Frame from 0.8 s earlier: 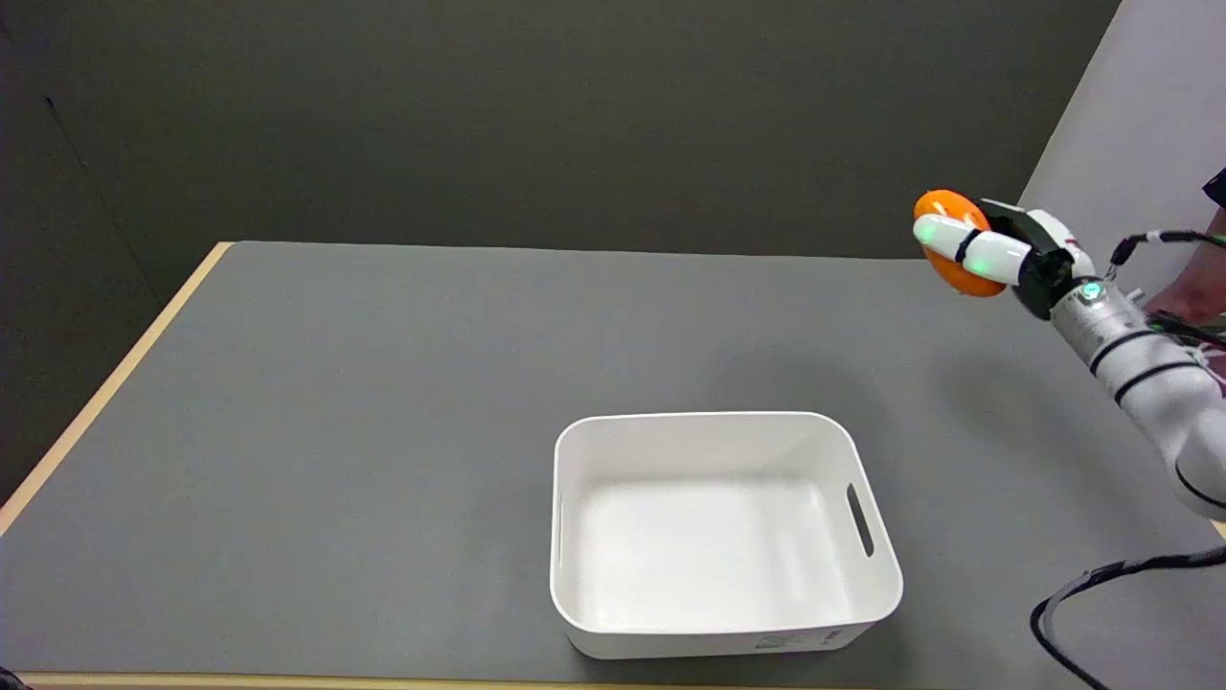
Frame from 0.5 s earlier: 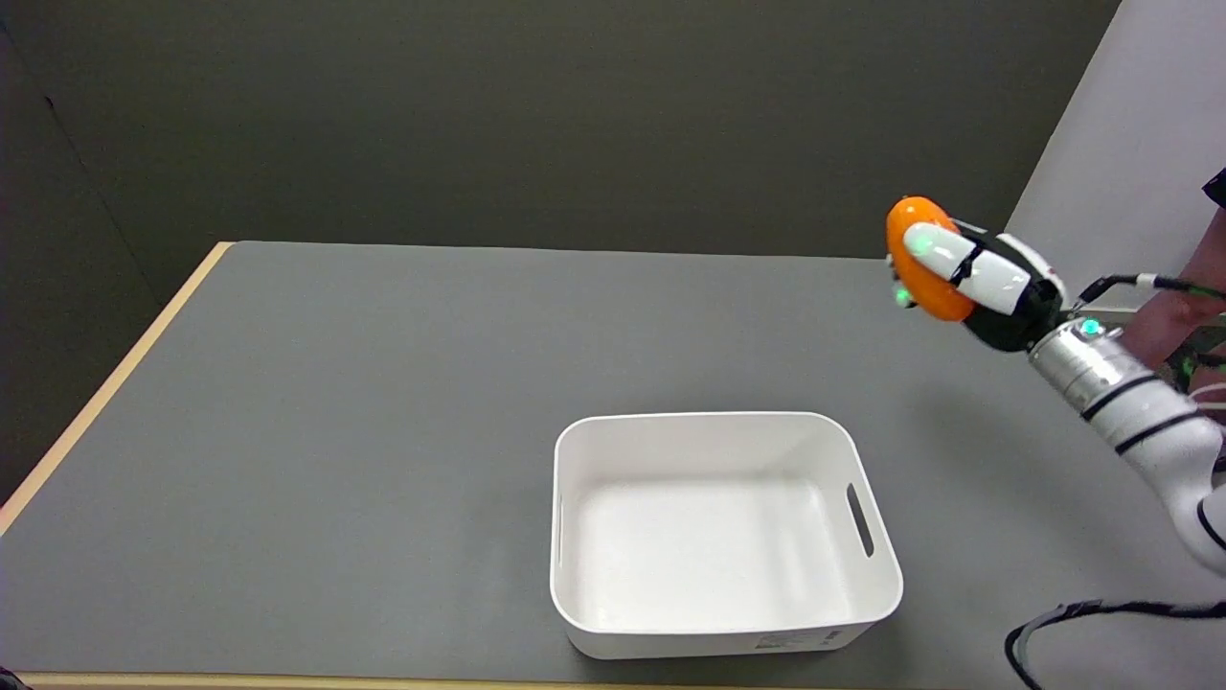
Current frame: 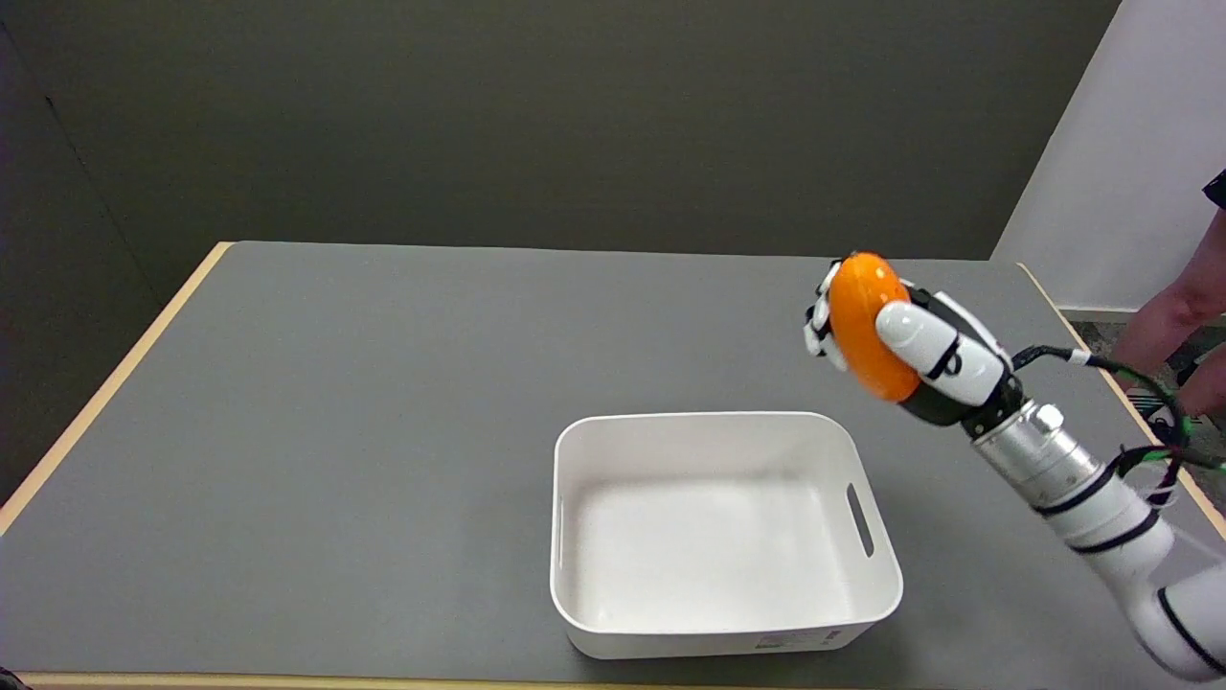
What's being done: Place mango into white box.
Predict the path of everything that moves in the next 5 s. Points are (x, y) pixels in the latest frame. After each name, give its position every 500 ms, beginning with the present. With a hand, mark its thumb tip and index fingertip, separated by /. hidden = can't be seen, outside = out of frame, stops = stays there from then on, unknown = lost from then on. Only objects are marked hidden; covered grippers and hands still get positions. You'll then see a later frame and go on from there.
orange mango: (874, 328) (828, 362) (768, 380) (741, 400) (765, 421) (789, 443) (760, 471) (730, 499) (710, 573) (704, 590) (703, 590)
white and black robot hand: (881, 316)/(826, 288) (837, 380)/(768, 312) (751, 412)/(719, 340) (707, 441)/(700, 364) (725, 466)/(728, 383) (743, 491)/(755, 402) (722, 506)/(713, 391) (701, 522)/(671, 380) (699, 521)/(667, 359) (722, 424)/(715, 275) (817, 300)/(841, 177)

